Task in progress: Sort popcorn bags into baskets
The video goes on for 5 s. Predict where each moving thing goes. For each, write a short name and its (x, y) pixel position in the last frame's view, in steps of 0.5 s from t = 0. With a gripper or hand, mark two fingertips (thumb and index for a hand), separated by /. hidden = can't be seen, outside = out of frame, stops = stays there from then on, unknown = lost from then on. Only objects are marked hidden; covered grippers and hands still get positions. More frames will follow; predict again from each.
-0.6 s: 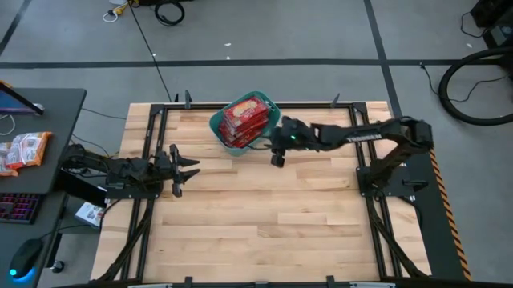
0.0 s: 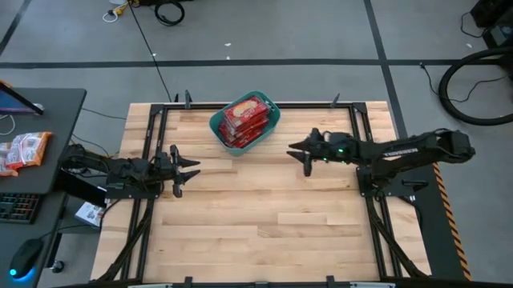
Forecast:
human hand: outside outside outside outside outside outside outside outside (4, 260)/(14, 243) (8, 257)/(23, 241) (10, 258)/(25, 242)
robot's right gripper: (287, 152)/(289, 146) (303, 152)/(305, 147) (310, 150)/(312, 145) (315, 150)/(317, 146) stops

